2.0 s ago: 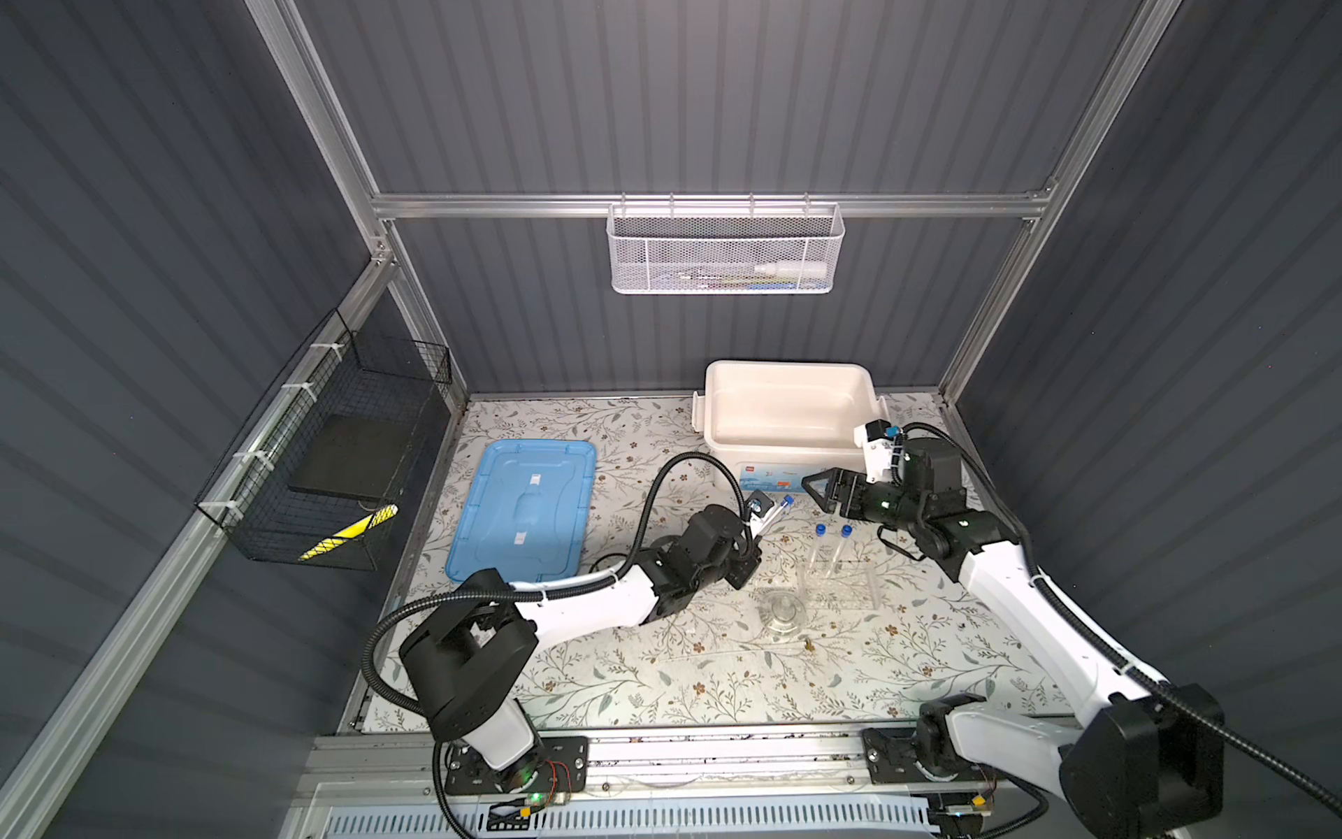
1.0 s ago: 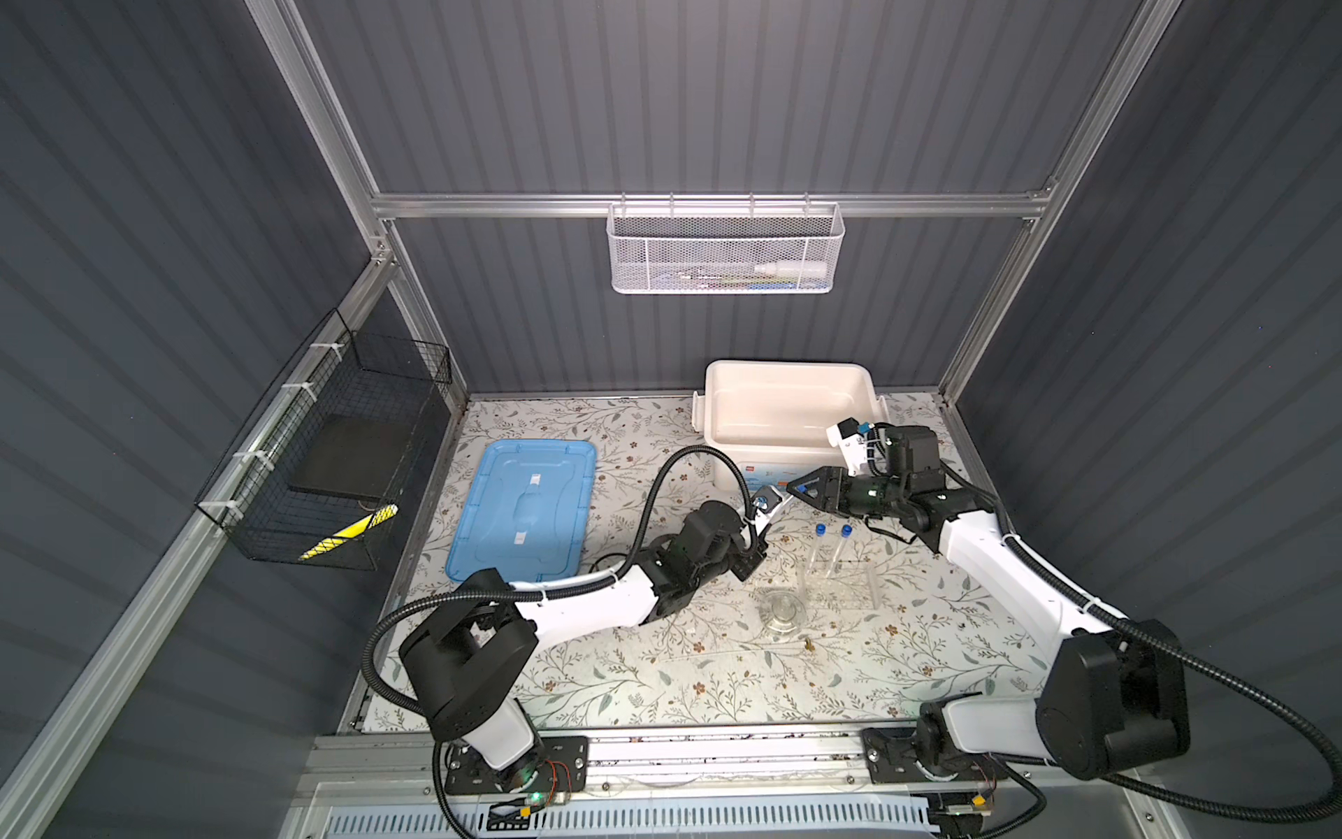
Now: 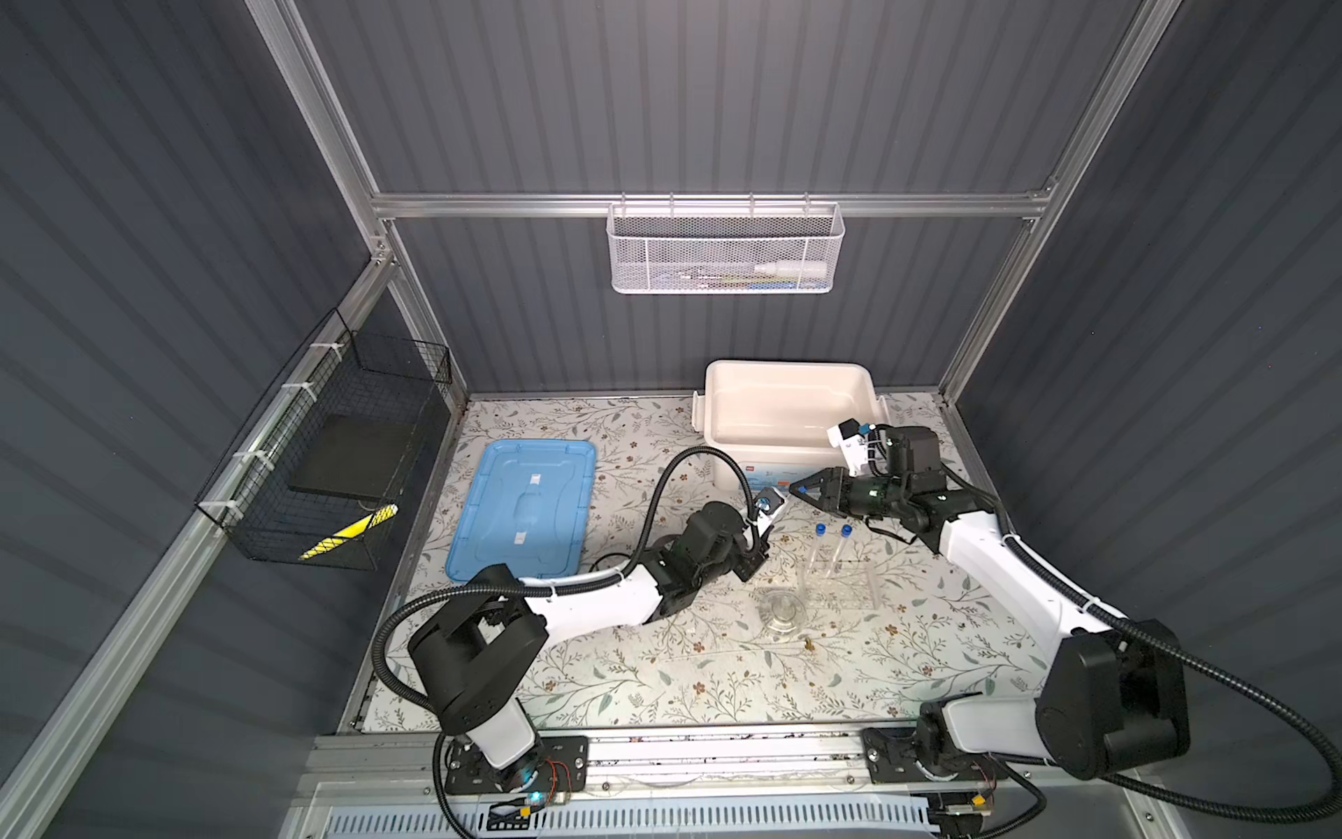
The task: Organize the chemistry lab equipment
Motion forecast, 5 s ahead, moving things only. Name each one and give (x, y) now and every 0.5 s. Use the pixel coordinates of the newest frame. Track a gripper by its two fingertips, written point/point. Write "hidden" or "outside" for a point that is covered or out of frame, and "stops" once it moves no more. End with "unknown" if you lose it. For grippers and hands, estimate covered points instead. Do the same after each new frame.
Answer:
test tube with blue cap: (778, 512) (786, 505) (820, 499) (860, 515) (868, 530) (871, 540) (866, 543) (863, 547) stops
right gripper: (786, 489)/(793, 495) (795, 482)/(799, 489) (822, 478)/(826, 487) (860, 500)/(865, 509) (869, 517)/(875, 522) (873, 526)/(879, 531) (868, 527)/(875, 532) stops

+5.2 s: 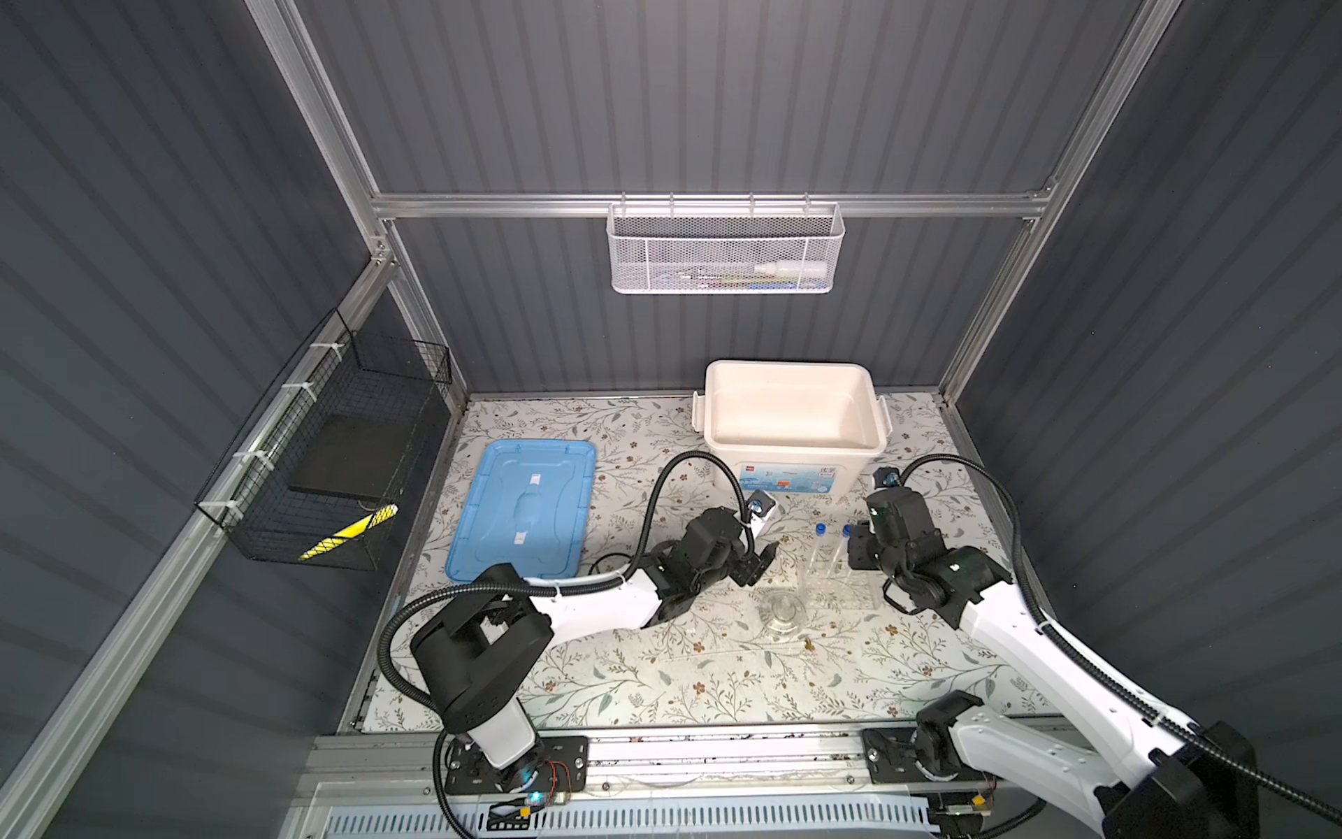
left gripper: (747, 516)/(778, 543) (744, 516)/(778, 545) (738, 519)/(775, 549) (720, 515)/(770, 548) (693, 503)/(760, 538) (668, 494)/(738, 521) (627, 487)/(700, 501) (627, 488)/(700, 503) (625, 495)/(698, 510) stops
right gripper: (860, 533)/(874, 535) (858, 529)/(872, 541) (855, 520)/(858, 556) (849, 517)/(850, 558) (836, 520)/(840, 564) (791, 549)/(806, 593) (769, 578)/(786, 622) (766, 591)/(783, 635) (765, 589)/(782, 631) stops

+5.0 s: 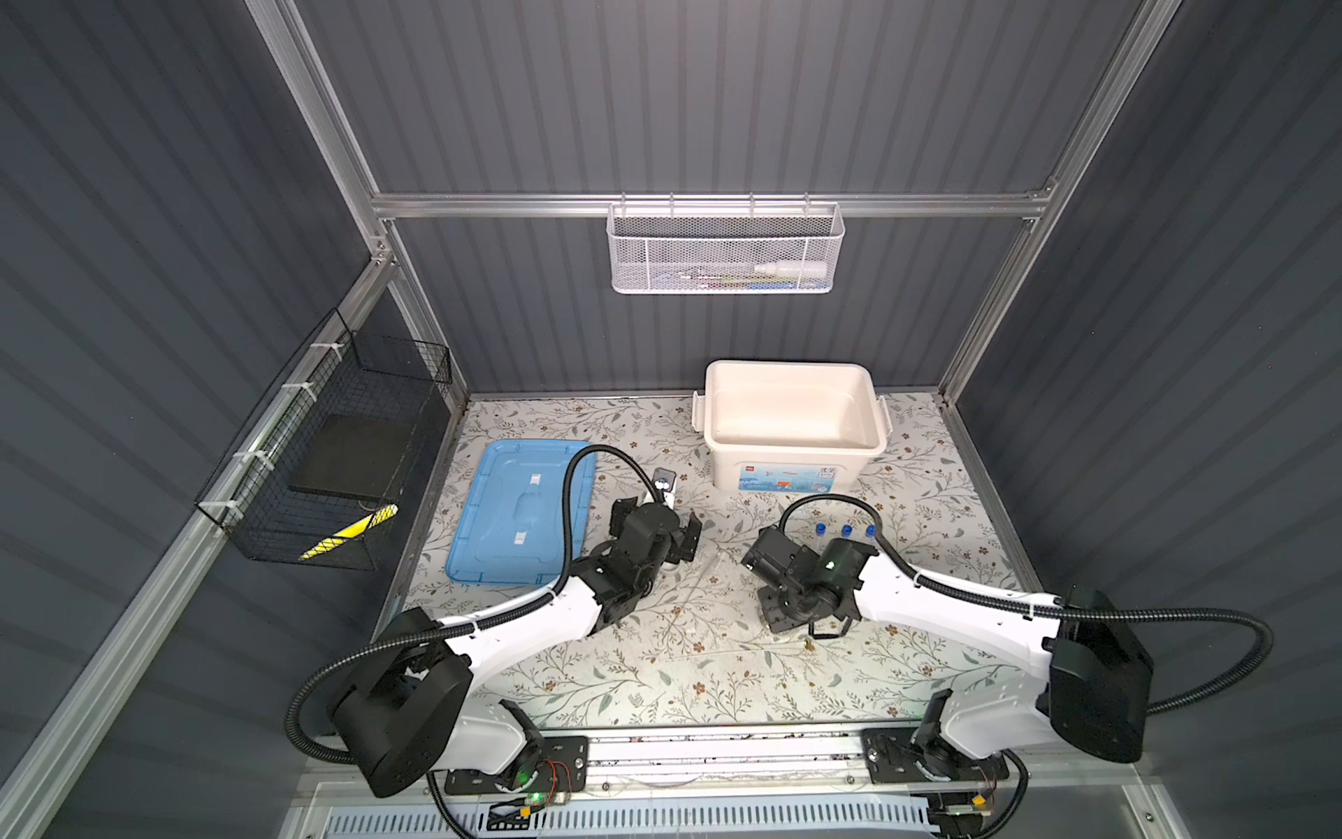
clear glass flask: (780, 608) (776, 608) (763, 566) (751, 524) (772, 475) (796, 439) (815, 423) (820, 427) (820, 439) (816, 445) (809, 453)
left gripper: (621, 499)/(696, 514) (619, 499)/(694, 514) (658, 457)/(697, 482) (698, 415)/(700, 451) (710, 406)/(709, 437) (714, 405)/(712, 433) (710, 410)/(708, 435) (704, 416)/(701, 439) (698, 422)/(694, 445) (690, 430)/(688, 453) (690, 430)/(688, 455)
right gripper: (761, 594)/(774, 627) (757, 591)/(772, 625) (750, 550)/(763, 582) (742, 508)/(755, 539) (772, 455)/(782, 484) (802, 419)/(808, 446) (822, 403)/(826, 427) (821, 406)/(828, 427) (813, 418)/(826, 434) (809, 424)/(822, 438) (805, 434)/(820, 447)

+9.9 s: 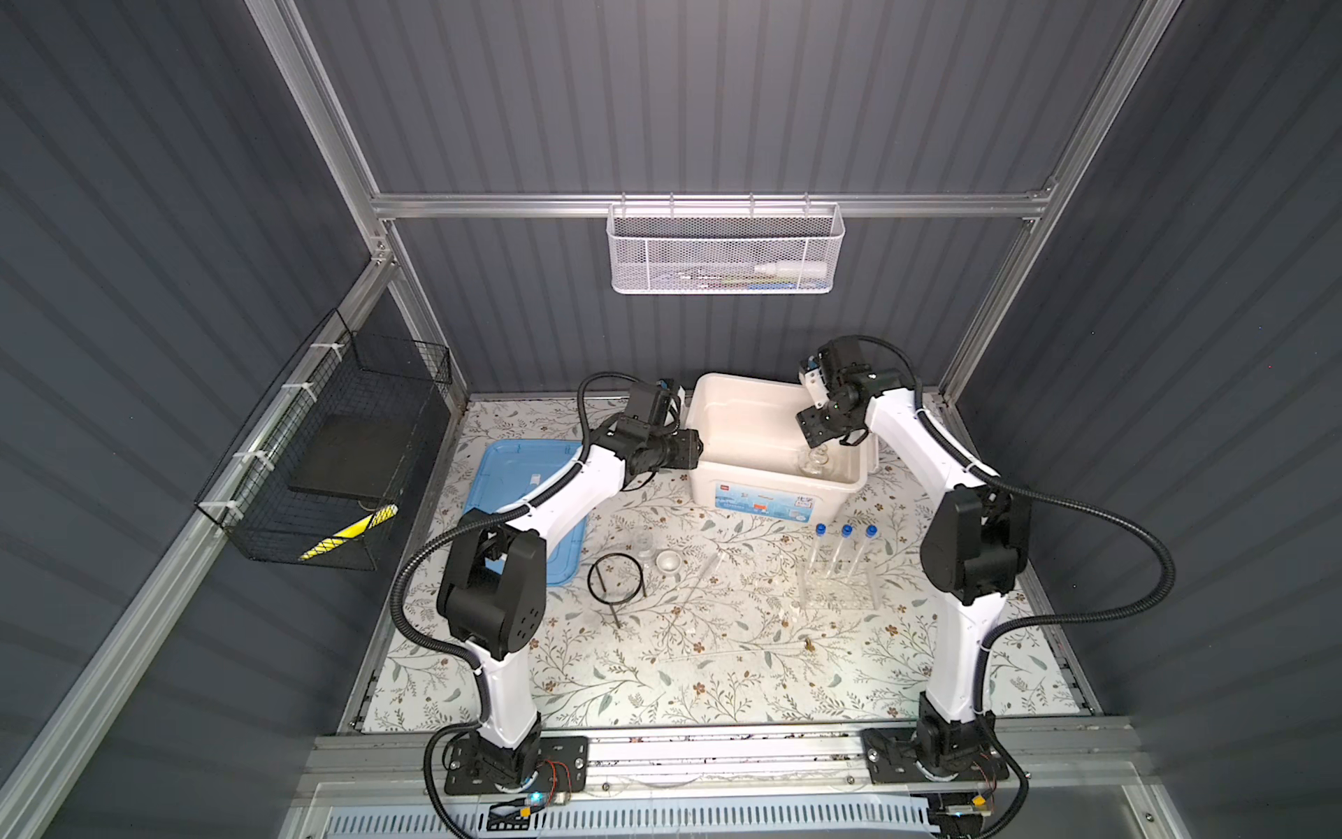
left gripper: (698, 432)/(696, 464) (692, 428)/(692, 466) (619, 428)/(623, 464) (577, 436)/(587, 468) stops
right gripper: (799, 422)/(814, 447) (784, 415)/(799, 443) (717, 468)/(744, 491) (661, 539)/(690, 554) (642, 547)/(671, 558) (637, 550)/(667, 560) stops

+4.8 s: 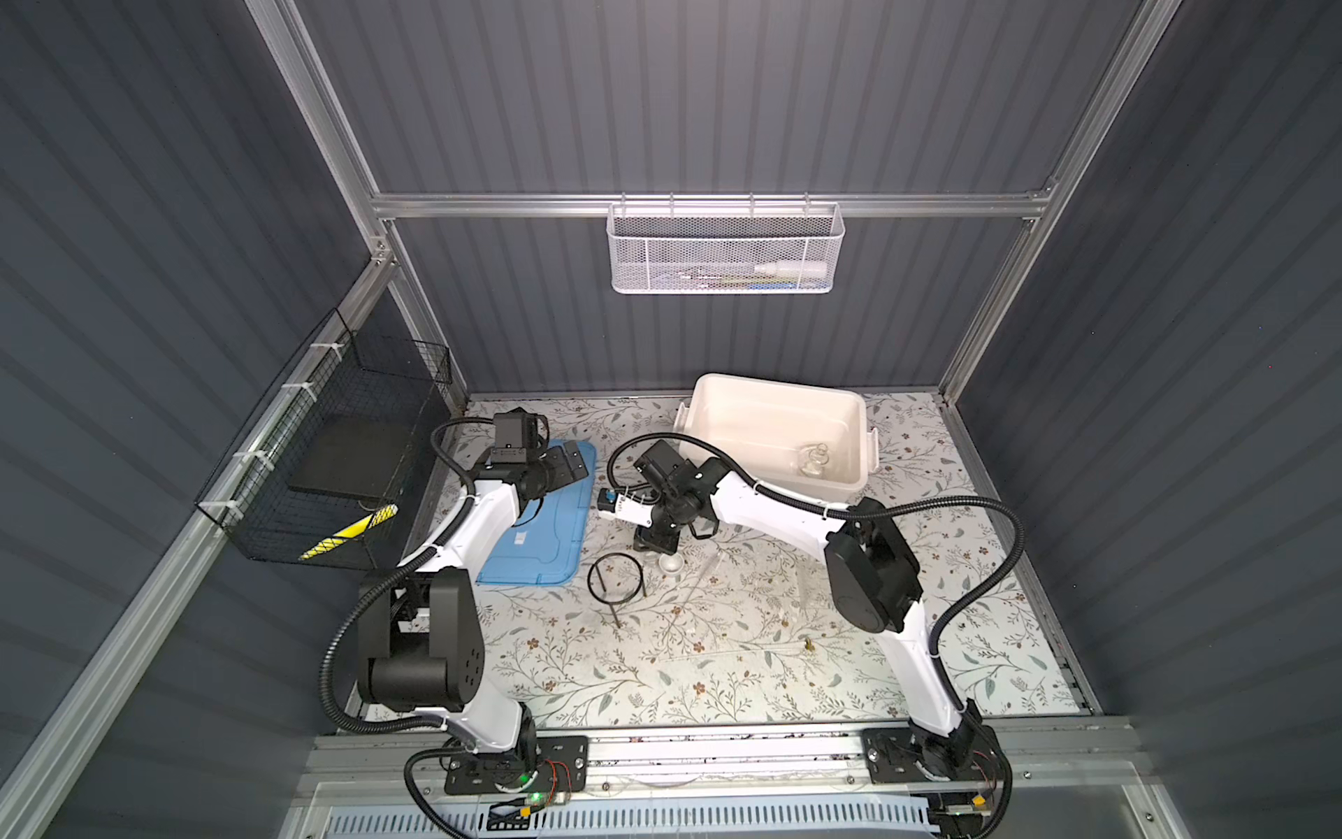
small clear beaker: (646, 556) (646, 552) (646, 517) (669, 476) (720, 439) (789, 448) (796, 465) (797, 468) (800, 468) hidden hidden
right gripper: (635, 547)/(658, 556) (635, 543)/(658, 552) (634, 506)/(658, 519) (658, 463)/(682, 478) (710, 424)/(733, 441) (781, 432)/(800, 451) (786, 452)/(805, 471) (786, 455)/(805, 474) (791, 455)/(810, 474) stops

